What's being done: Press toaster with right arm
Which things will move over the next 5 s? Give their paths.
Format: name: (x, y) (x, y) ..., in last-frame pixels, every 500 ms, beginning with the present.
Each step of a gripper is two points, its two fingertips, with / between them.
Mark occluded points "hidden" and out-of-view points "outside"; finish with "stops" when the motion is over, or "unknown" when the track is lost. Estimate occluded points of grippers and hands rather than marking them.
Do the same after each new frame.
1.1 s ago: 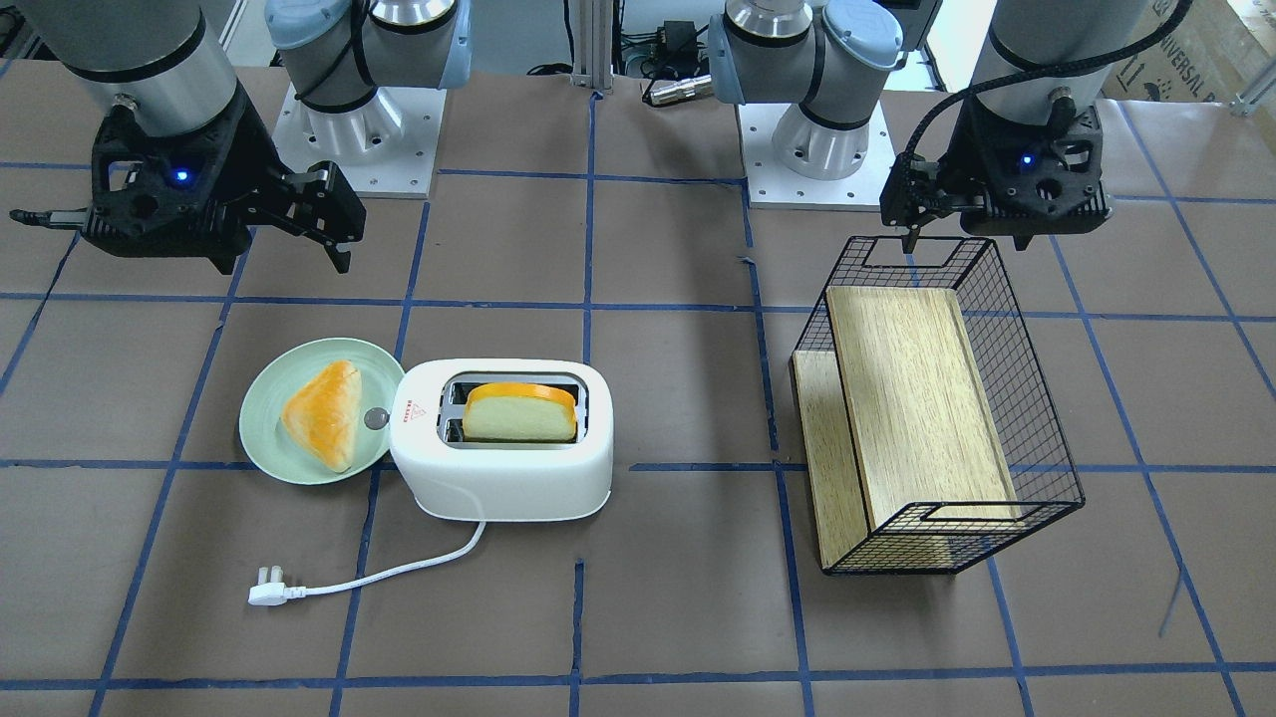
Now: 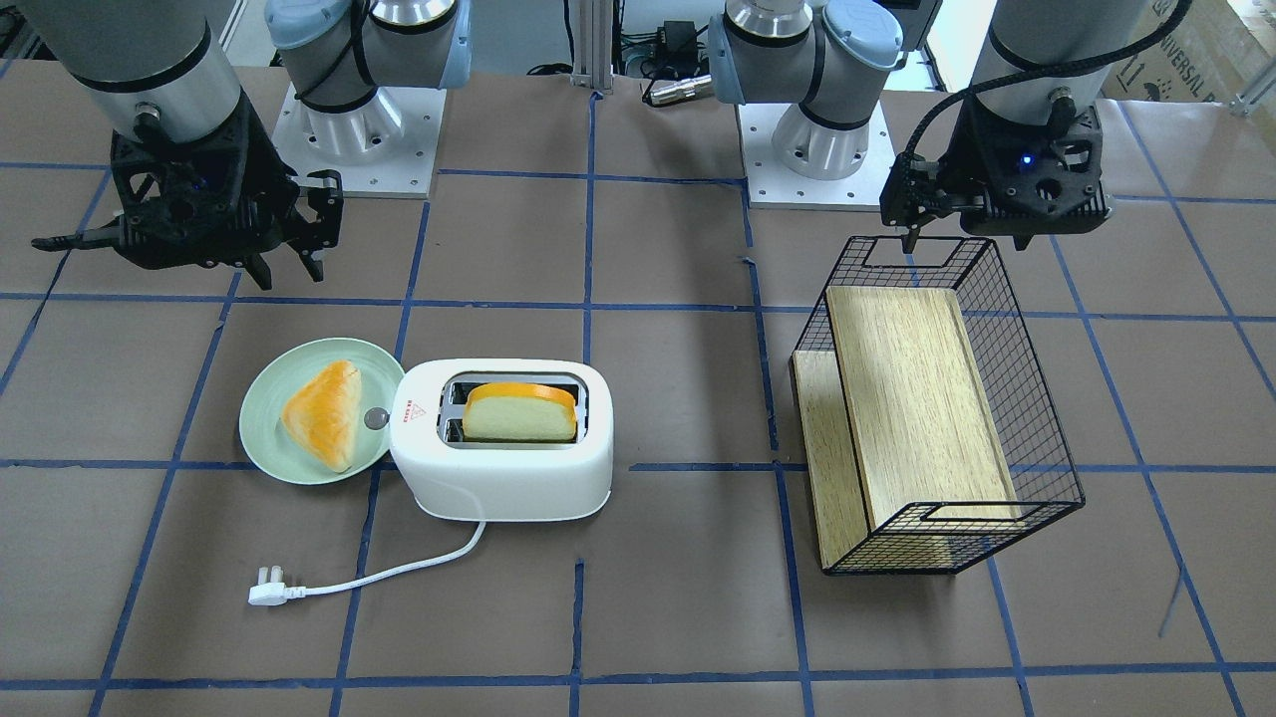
left gripper: (317, 279)/(265, 287) (299, 297)/(274, 304) (296, 325)/(283, 330) (304, 360)/(294, 364) (313, 394)/(305, 398) (334, 399)/(327, 403) (355, 404)/(348, 408) (373, 410)/(367, 414) (376, 421)/(370, 425) (379, 432)/(374, 436) (381, 435)/(375, 439)

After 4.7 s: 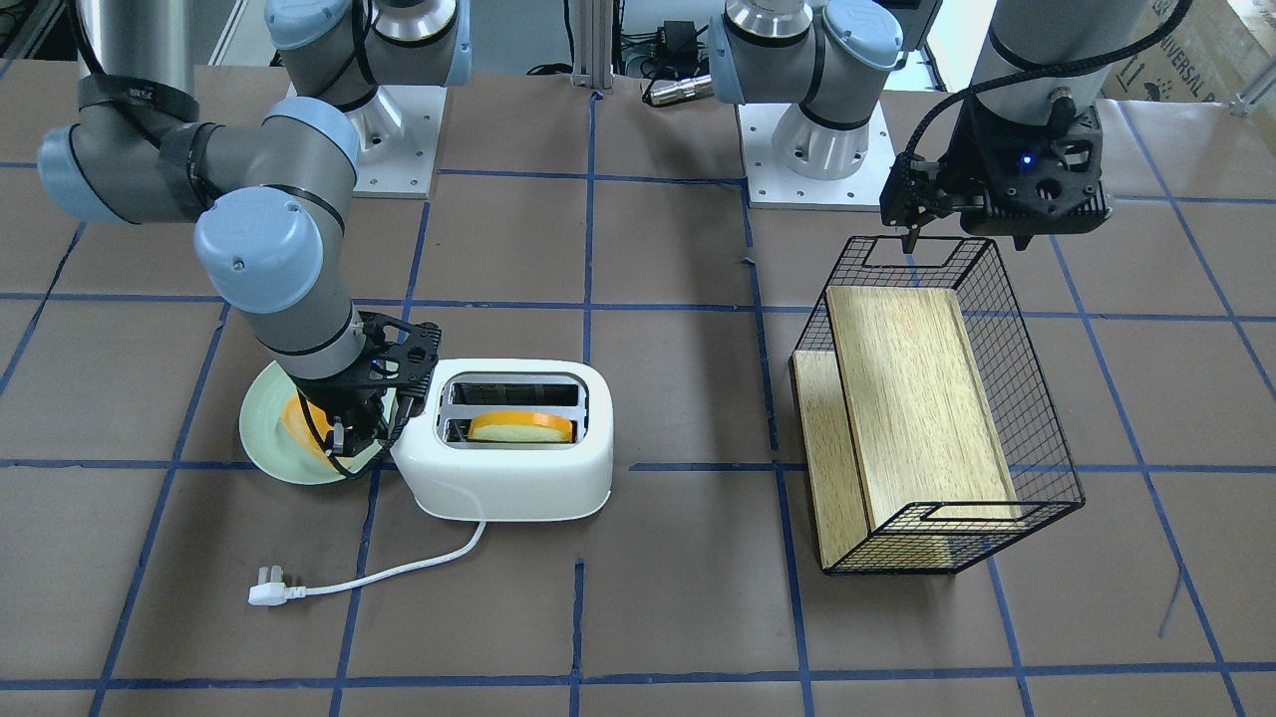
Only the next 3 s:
left gripper: (381, 436)/(375, 440) (381, 435)/(375, 439) (368, 415)/(361, 420) (346, 381)/(336, 387) (327, 356)/(305, 363) (337, 343)/(275, 347) (359, 335)/(247, 335)

